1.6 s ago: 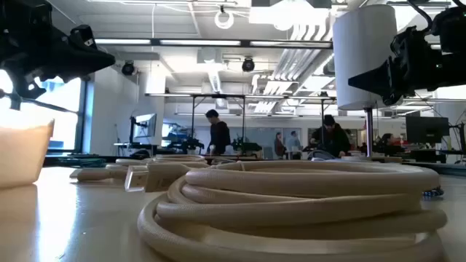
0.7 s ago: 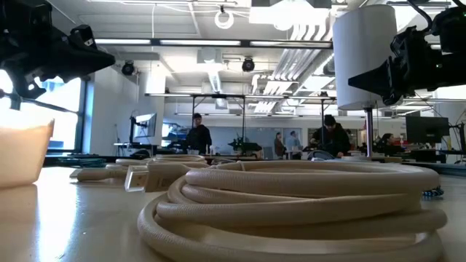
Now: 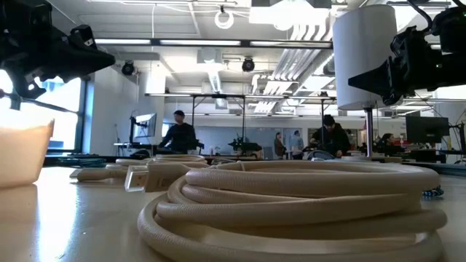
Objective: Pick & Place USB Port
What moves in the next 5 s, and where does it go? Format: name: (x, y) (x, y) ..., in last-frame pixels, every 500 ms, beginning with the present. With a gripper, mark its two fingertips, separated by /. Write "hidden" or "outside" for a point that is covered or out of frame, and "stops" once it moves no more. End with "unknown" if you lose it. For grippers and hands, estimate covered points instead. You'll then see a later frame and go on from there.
robot's left gripper: (111, 66)/(111, 66) (111, 66)/(111, 66) (111, 66)/(111, 66) (112, 66)/(112, 66) (112, 65)/(112, 65) (111, 65)/(111, 65) (110, 65)/(110, 65) (110, 65)/(110, 65) (111, 65)/(111, 65) (113, 66)/(113, 66) (110, 51)/(110, 51)
robot's right gripper: (347, 83)/(347, 83) (347, 83)/(347, 83) (347, 83)/(347, 83) (347, 83)/(347, 83) (347, 83)/(347, 83) (348, 85)/(348, 85) (351, 47)/(351, 47) outside (311, 11)/(311, 11) (333, 43)/(333, 43) (333, 69)/(332, 69)

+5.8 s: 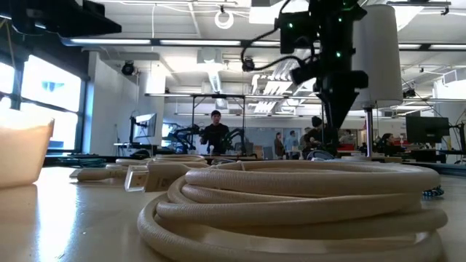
gray coiled USB cable: hidden hidden hidden hidden (317, 150) (257, 74) (231, 41) (218, 24) (205, 7) (198, 5) (195, 7)
robot's left gripper: (121, 30)/(118, 30) (136, 38)/(131, 39) (139, 44)/(133, 45) (138, 48)/(133, 50) (137, 52)/(131, 54) (133, 45)/(125, 49) (141, 24)/(134, 32) (153, 8)/(144, 12) (174, 10)/(163, 12) outside outside
robot's right gripper: (338, 132)/(333, 130) (349, 160)/(344, 155) (351, 174)/(349, 172) (344, 178)/(344, 178) (328, 165)/(327, 165) (256, 73)/(255, 74) outside outside outside outside outside

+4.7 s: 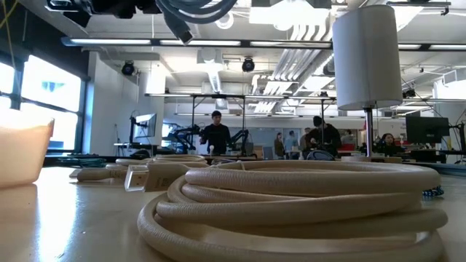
gray coiled USB cable: (195, 4) (194, 8) (193, 16) (158, 39) (114, 64) (83, 28) hidden hidden hidden hidden hidden
robot's left gripper: outside outside outside (151, 15)/(146, 14) (104, 57)/(99, 53) outside outside outside outside outside outside
robot's right gripper: outside outside outside (198, 20)/(198, 27) (221, 52)/(227, 46) (219, 62)/(225, 58) (219, 62)/(224, 58) (221, 64)/(226, 61) (220, 61)/(224, 57) (218, 58)/(223, 55) (218, 57)/(223, 54)

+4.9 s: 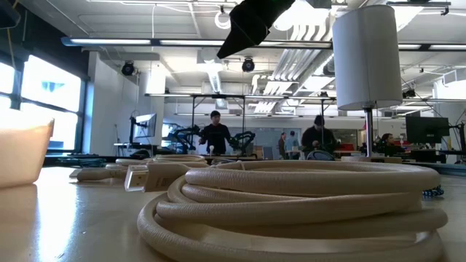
robot's left gripper: outside outside outside outside outside outside outside outside (98, 11)/outside outside outside
robot's right gripper: (218, 57)/(223, 54) (219, 58)/(223, 54) (213, 55)/(216, 53) (211, 51)/(213, 52) (211, 51)/(213, 52) (211, 51)/(213, 52) (211, 51)/(213, 52) (211, 52)/(213, 52) (210, 51)/(212, 52) (210, 51)/(212, 51) (201, 37)/(206, 45)

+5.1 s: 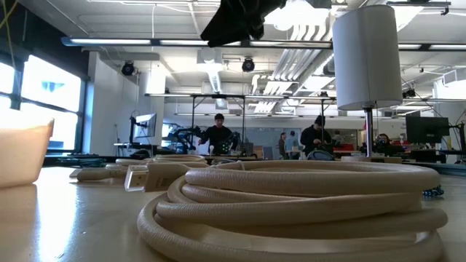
robot's left gripper: outside outside outside outside outside outside outside (142, 20)/(141, 21) (136, 24)/(134, 24) (129, 28)/(127, 29) (129, 46)/(128, 46)
robot's right gripper: (202, 40)/(208, 46) (202, 40)/(209, 45) (222, 30)/(227, 32) (237, 7)/(241, 10) (238, 8)/(242, 12) (240, 12)/(245, 16) (253, 28)/(258, 28) (288, 56)/(291, 60) (335, 99)/(345, 104) (366, 134)/(381, 137) (364, 154)/(380, 160)

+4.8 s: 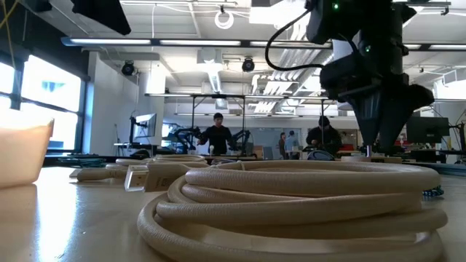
blue braided cable: (397, 188) (397, 188) (401, 187) (387, 181) (322, 154) hidden hidden hidden hidden hidden hidden
robot's left gripper: (129, 35)/(127, 36) (130, 46)/(129, 47) (130, 46)/(129, 47) (131, 46)/(130, 47) (131, 46)/(130, 47) (131, 46)/(130, 47) (129, 47)/(127, 47) (126, 47)/(125, 48) (123, 48)/(121, 48) (118, 48)/(116, 48) (124, 47)/(123, 48)
robot's right gripper: (368, 146)/(384, 150) (373, 166)/(390, 172) (369, 178)/(384, 184) (355, 178)/(356, 178) (297, 142)/(297, 142) (316, 40)/(316, 40) outside outside outside outside (360, 38)/(363, 40)

